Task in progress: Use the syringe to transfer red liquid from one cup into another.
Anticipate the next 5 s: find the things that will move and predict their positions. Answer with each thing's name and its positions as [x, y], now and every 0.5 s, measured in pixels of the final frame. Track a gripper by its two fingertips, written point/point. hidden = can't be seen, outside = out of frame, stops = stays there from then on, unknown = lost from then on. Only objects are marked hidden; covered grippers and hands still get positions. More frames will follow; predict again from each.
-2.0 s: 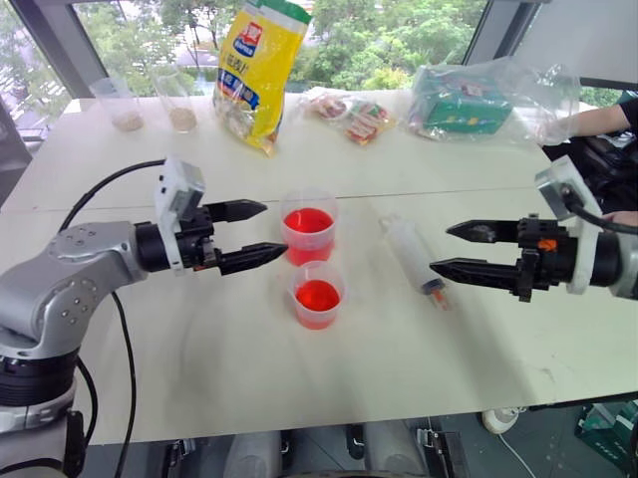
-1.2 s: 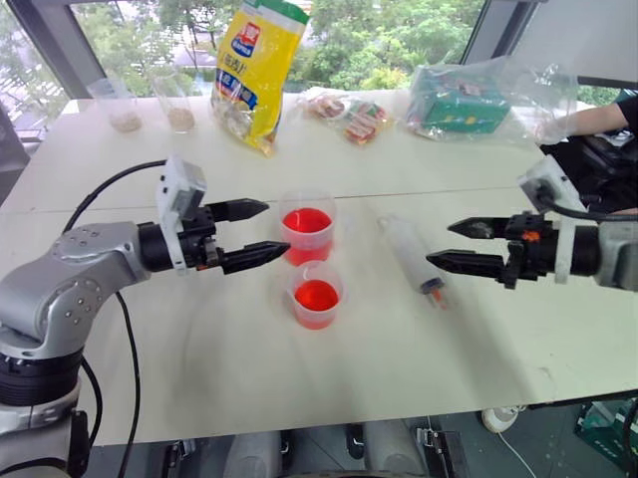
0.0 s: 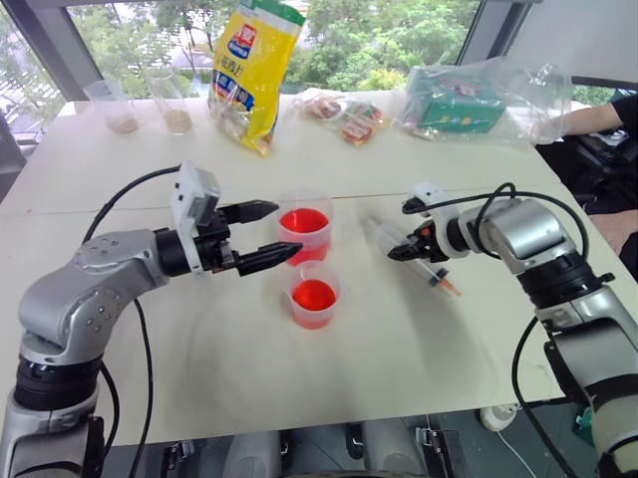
clear plastic syringe: [411, 255] [378, 164] [308, 117] [304, 185] [304, 198] [304, 198] [301, 193] [303, 196] [304, 196] [304, 186] [304, 185]
left gripper: [280, 206]/[303, 246] [250, 155]/[276, 191] [244, 137]/[271, 173] [264, 133]/[291, 171] [288, 135]/[314, 170] [290, 137]/[314, 171] [282, 149]/[306, 184] [300, 145]/[323, 171] [302, 144]/[310, 150] [303, 126]/[311, 132] [302, 123]/[310, 129]
right gripper: [387, 255]/[405, 241] [353, 165]/[375, 146] [284, 109]/[317, 96] [285, 179]/[312, 164] [284, 197]/[311, 181] [285, 198]/[311, 181] [284, 192]/[309, 175] [284, 195]/[310, 179] [285, 195]/[311, 178] [286, 186]/[313, 170] [286, 188]/[313, 173]

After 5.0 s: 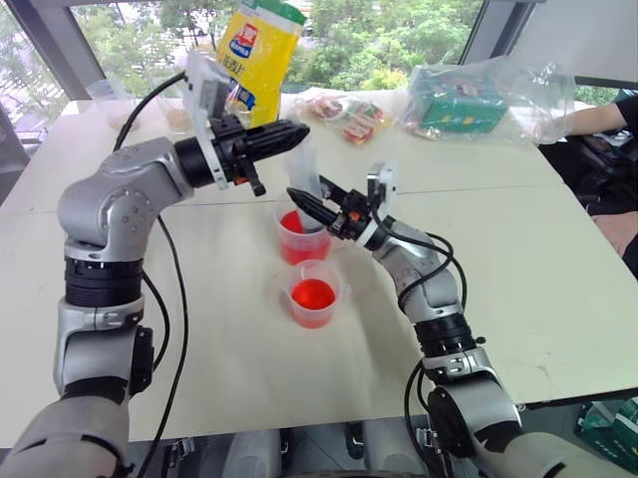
clear plastic syringe: [304, 185] [304, 170] [303, 151] [303, 131] [299, 194] [302, 208] stops
left gripper: [302, 123]/[310, 129] [286, 126]/[300, 140] [267, 132]/[288, 155] [247, 137]/[275, 170] [251, 127]/[275, 159] [253, 132]/[274, 167] [253, 134]/[271, 172] [265, 129]/[283, 160] [289, 132]/[300, 147] stops
right gripper: [286, 188]/[313, 173] [285, 175]/[313, 159] [284, 157]/[312, 142] [282, 140]/[312, 124] [277, 209]/[305, 187] [283, 222]/[309, 199] [285, 226]/[310, 203] [285, 228]/[310, 205] [285, 227]/[310, 205] [281, 222]/[308, 200] [278, 216]/[305, 195]

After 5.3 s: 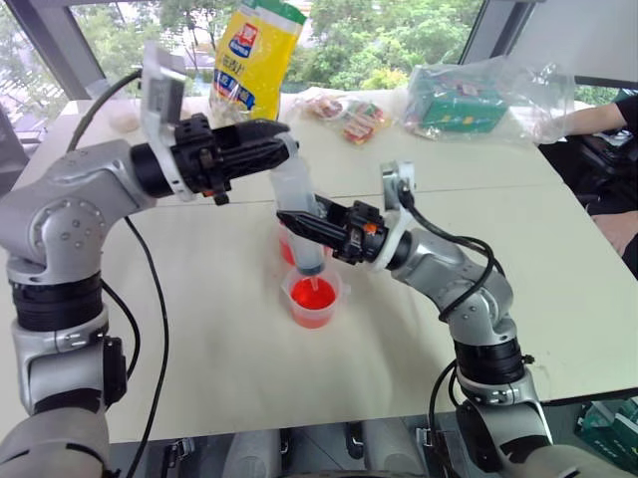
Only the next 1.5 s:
clear plastic syringe: [299, 210] [345, 215] [401, 221] [412, 255]
left gripper: [290, 127]/[299, 144] [271, 141]/[290, 172] [261, 166]/[284, 200] [266, 185]/[288, 221]
right gripper: [275, 213]/[303, 192] [321, 214]/[344, 199] [378, 214]/[395, 206] [392, 241]/[413, 235]

